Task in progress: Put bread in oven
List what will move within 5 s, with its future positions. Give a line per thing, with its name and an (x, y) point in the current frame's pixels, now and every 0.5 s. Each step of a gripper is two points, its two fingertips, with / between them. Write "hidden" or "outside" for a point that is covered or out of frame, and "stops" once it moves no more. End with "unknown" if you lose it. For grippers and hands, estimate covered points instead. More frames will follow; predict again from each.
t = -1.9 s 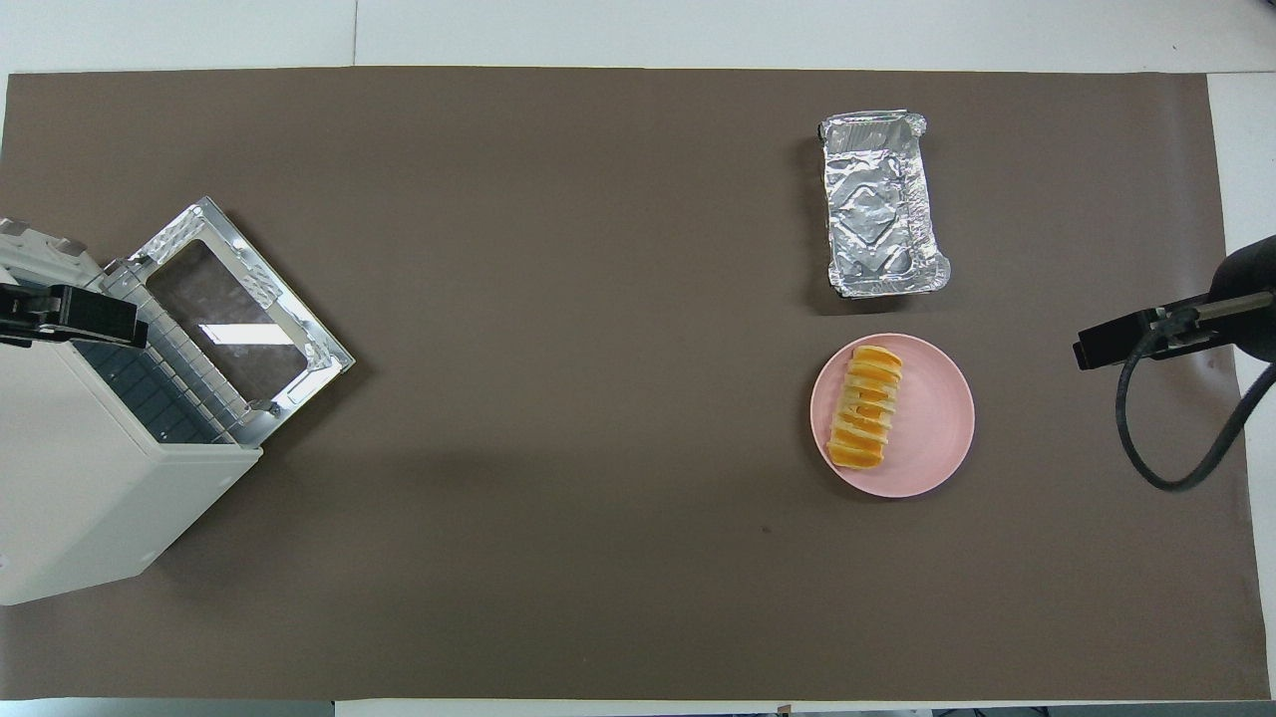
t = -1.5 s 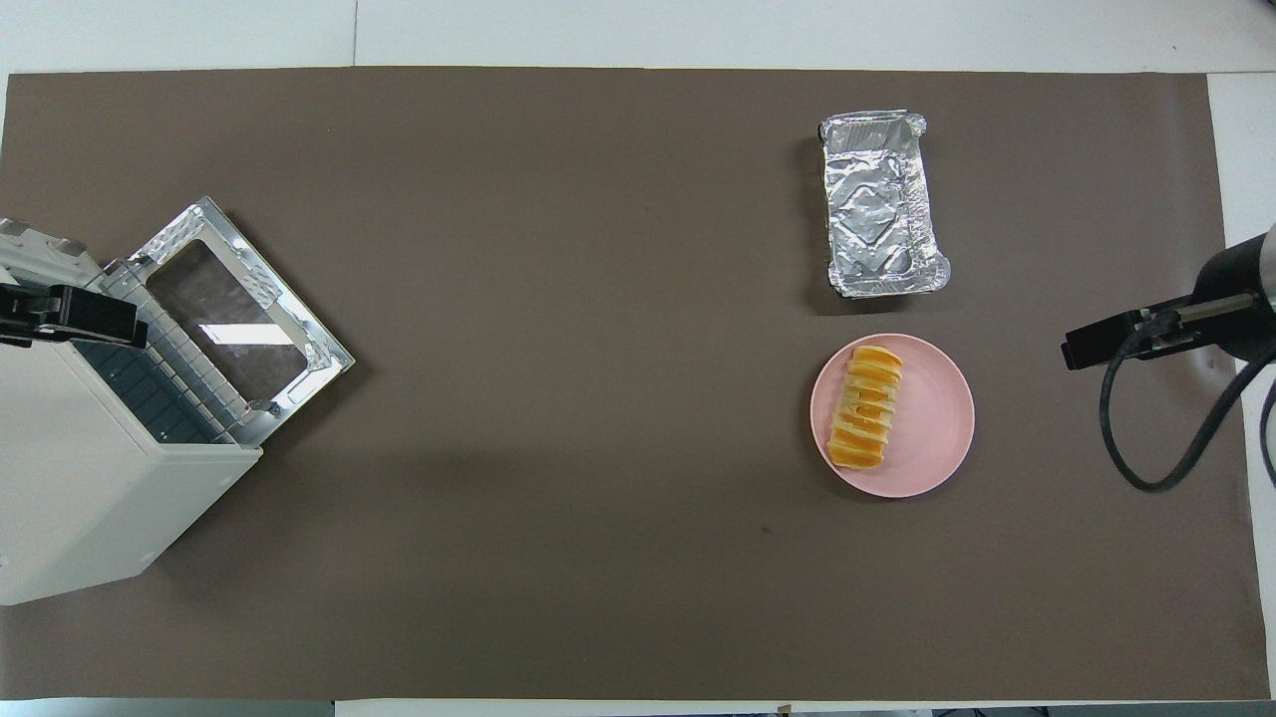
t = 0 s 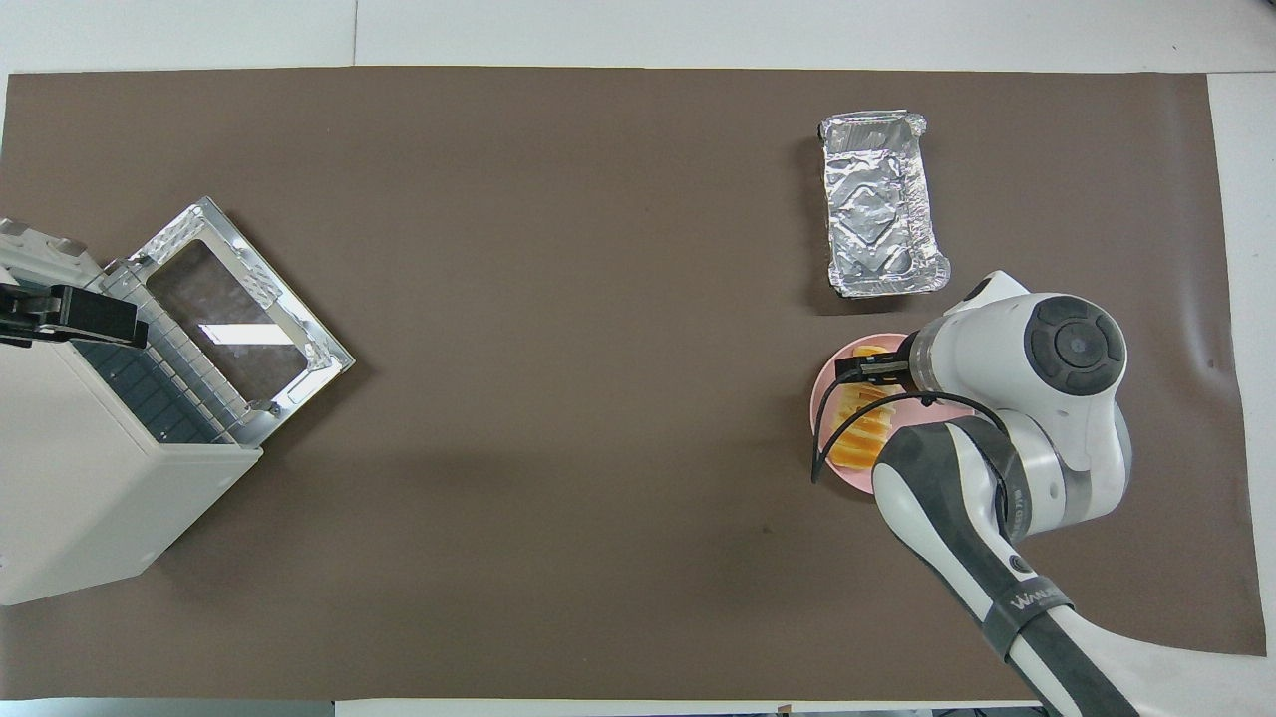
ridged golden bread: (865, 406) (863, 405) (861, 404) (860, 397) (879, 306) (885, 241) (877, 220) (868, 213) stops
robot's right gripper: (924, 367)/(853, 370) (909, 374)/(839, 375) (895, 381)/(849, 382) (879, 375)/(865, 375) (886, 303)/(877, 304) (906, 205)/(898, 206) (881, 177)/(873, 178) (879, 182)/(858, 186) (937, 175)/(866, 186) (968, 174)/(899, 190) (953, 201)/(910, 212)

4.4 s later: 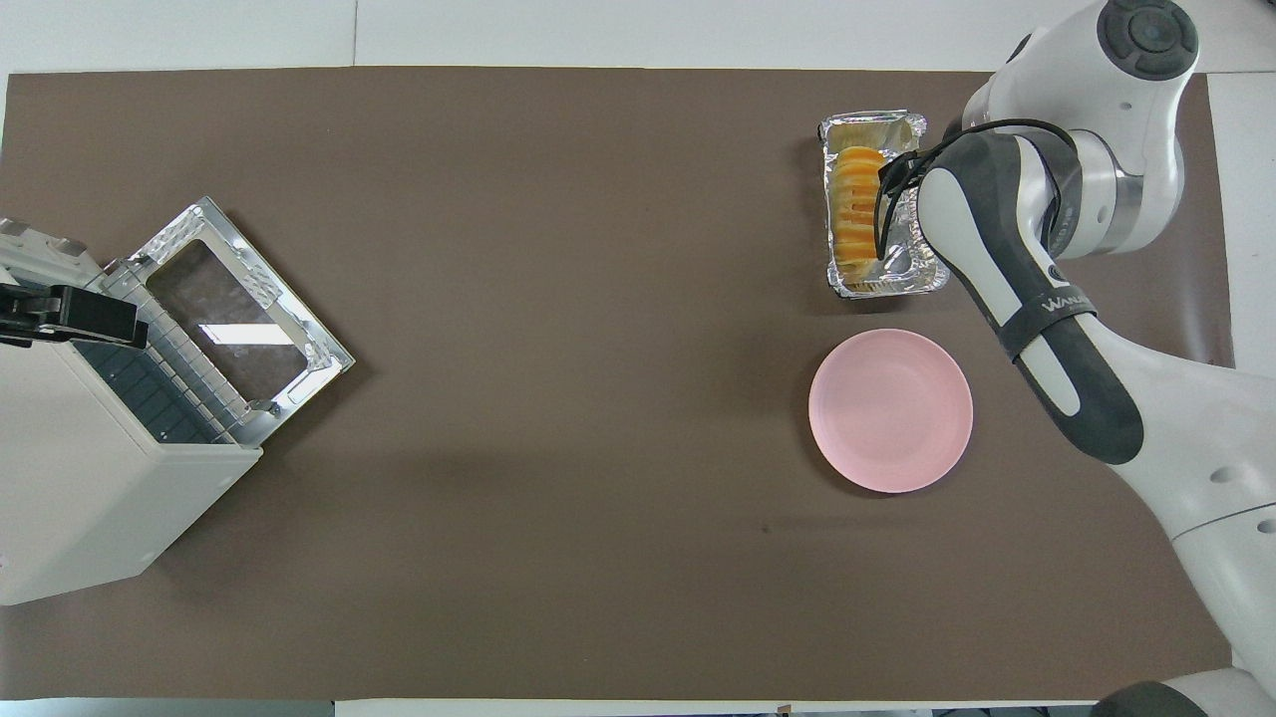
ridged golden bread: (859, 207) (859, 207) (865, 211) (856, 211) (749, 219) (557, 275) (561, 300) (565, 317) stops
aluminium foil tray: (881, 203) (881, 203) (889, 203) (876, 201) (769, 205) (563, 270) (570, 298) (575, 317) stops
robot's left gripper: (133, 333)/(25, 333) (133, 333)/(25, 333) (133, 333)/(25, 333) (133, 333)/(25, 333) (133, 334)/(25, 333) (133, 334)/(25, 333) (133, 334)/(25, 334) (133, 334)/(25, 334) (169, 330)/(61, 326) (383, 290)/(281, 292) (576, 303)/(493, 310)
robot's right gripper: (966, 170)/(895, 185) (962, 195)/(907, 209) (931, 207)/(929, 208) (933, 200)/(931, 200) (800, 215)/(799, 215) (614, 287)/(612, 286) (627, 322)/(625, 322) (652, 326)/(619, 321) (833, 260)/(750, 245) (1056, 225)/(968, 237) (1177, 316)/(1074, 336)

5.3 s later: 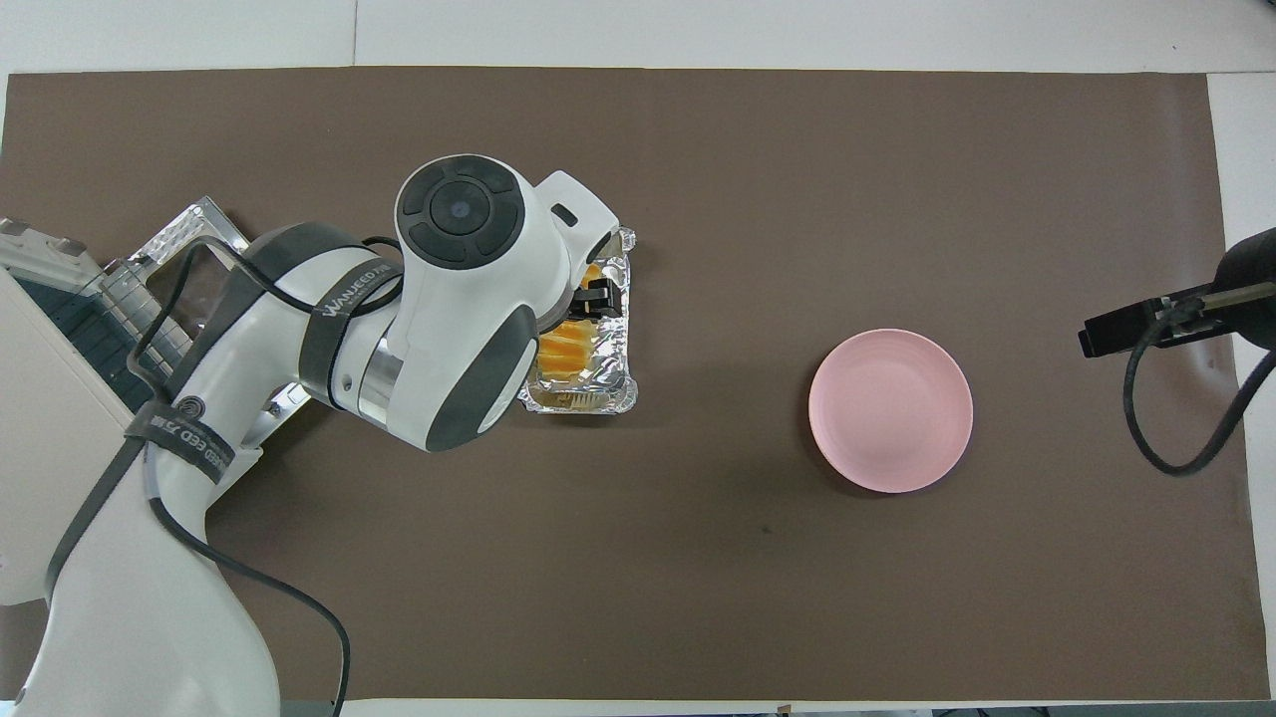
ridged golden bread: (568, 317) hidden hidden hidden (568, 317) (568, 317) (568, 317) (569, 313) hidden hidden (262, 287)
aluminium foil tray: (578, 319) (578, 319) (578, 319) (578, 319) (578, 319) (578, 319) (578, 319) (579, 315) (508, 287) (381, 270) (270, 277)
robot's left gripper: (641, 337)/(560, 335) (659, 330)/(582, 328) (653, 344)/(577, 341) (680, 334)/(607, 335) (674, 342)/(606, 341) (671, 341)/(608, 340) (667, 347)/(612, 345) (640, 346)/(630, 346) (559, 318)/(557, 318) (427, 266)/(426, 266) (333, 262)/(332, 263)
robot's right gripper: (1206, 317)/(1099, 337) (1230, 311)/(1120, 328) stops

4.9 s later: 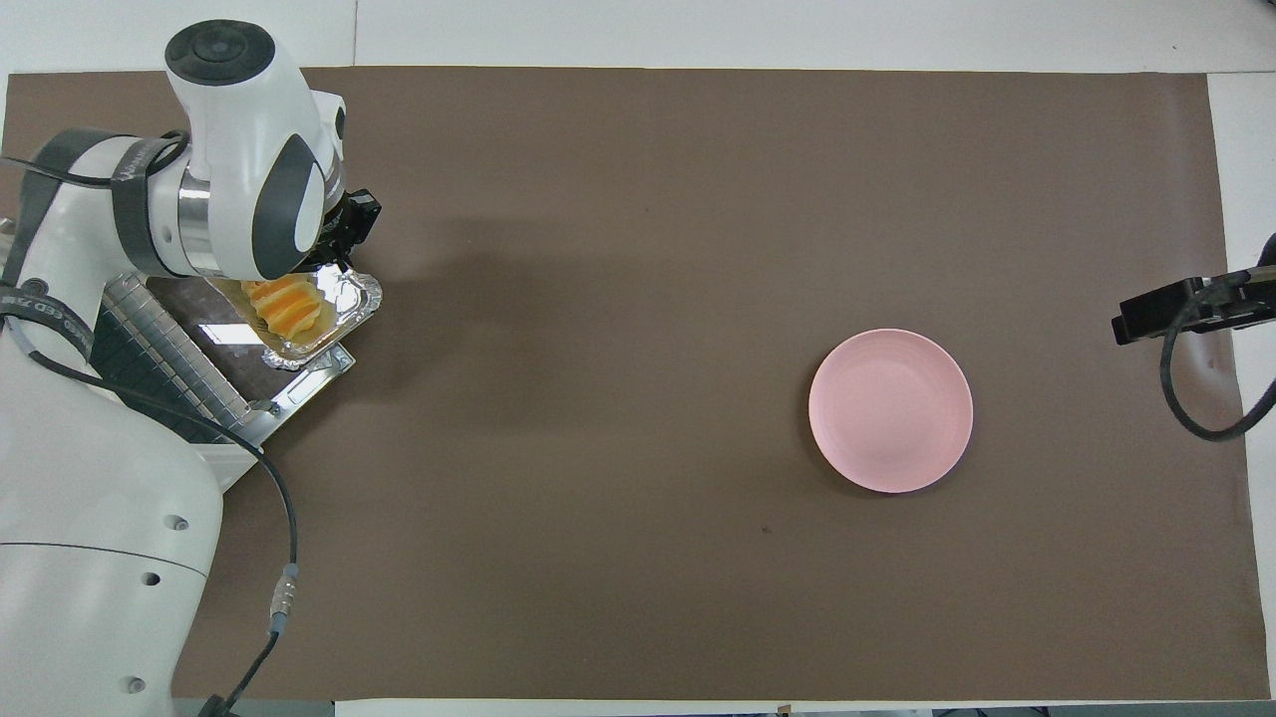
ridged golden bread: (269, 285) (210, 301) (190, 302) (154, 305) (136, 315) (134, 324) (154, 330) (163, 345) (152, 353) (138, 355) (126, 361)
aluminium foil tray: (277, 275) (218, 291) (196, 294) (160, 298) (142, 310) (140, 320) (159, 326) (167, 341) (158, 347) (144, 348) (132, 352)
robot's left gripper: (341, 262)/(340, 263) (280, 263)/(279, 264) (258, 265)/(257, 266) (225, 269)/(224, 270) (191, 285)/(190, 286) (199, 291)/(197, 292) (237, 307)/(236, 308) (231, 325)/(230, 326) (218, 332)/(217, 333) (207, 330)/(206, 331) (191, 333)/(190, 334)

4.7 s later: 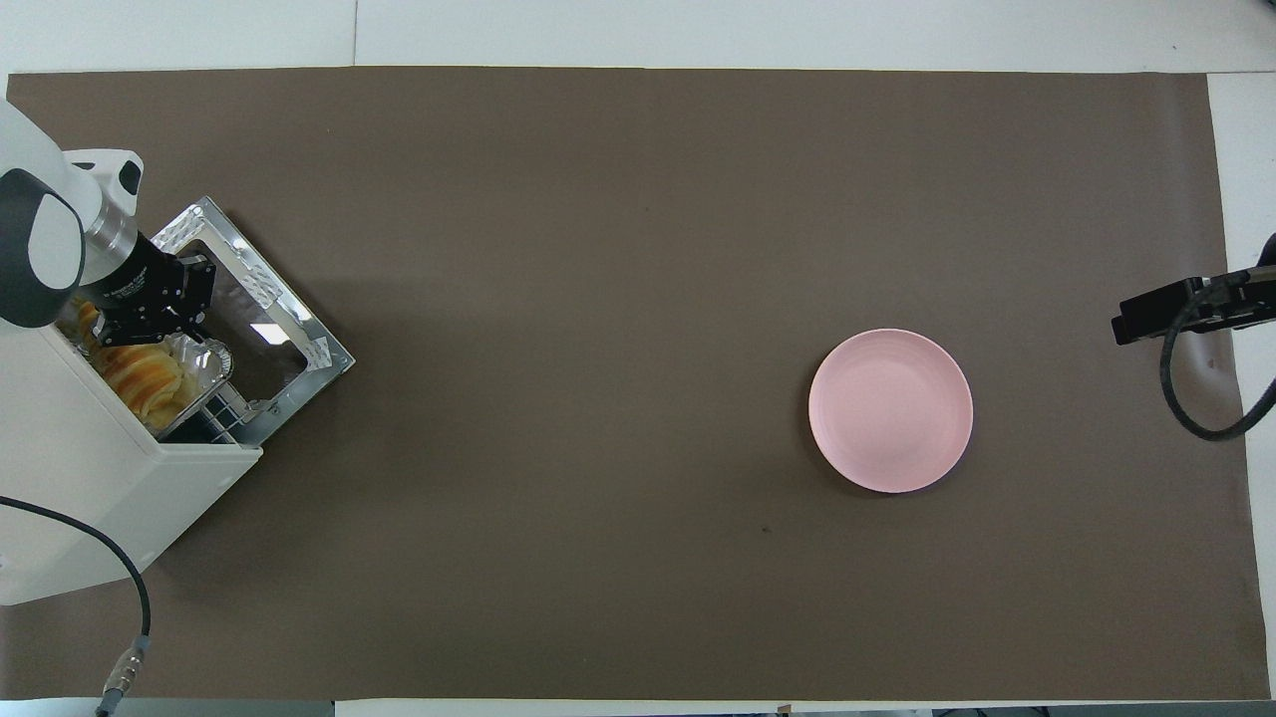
robot's left gripper: (197, 332)/(196, 333) (185, 336)/(184, 337) (184, 334)/(175, 341) (201, 304)/(137, 349) (170, 281)/(93, 335) (76, 247)/outside outside (0, 277)/outside (38, 276)/outside (80, 297)/outside (107, 305)/outside

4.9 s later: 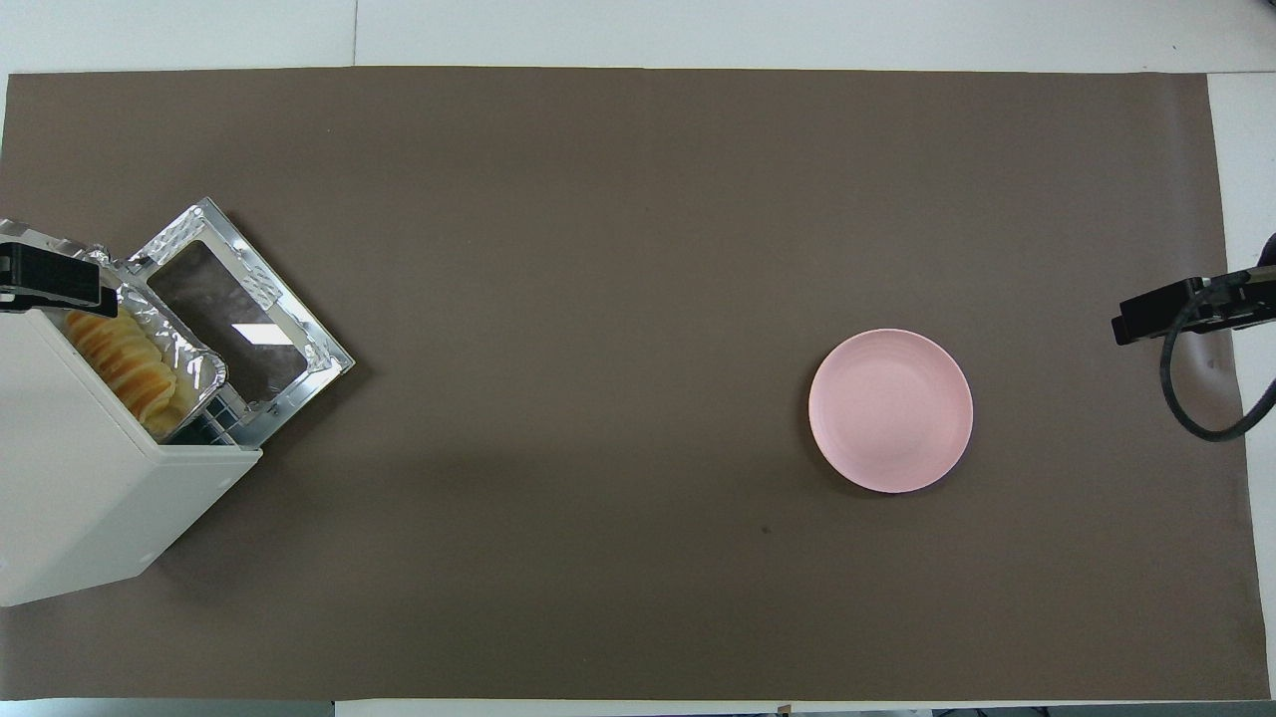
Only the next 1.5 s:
robot's left gripper: (103, 302)/outside (127, 321)/(15, 332) (133, 324)/(23, 335) (133, 321)/(24, 324)

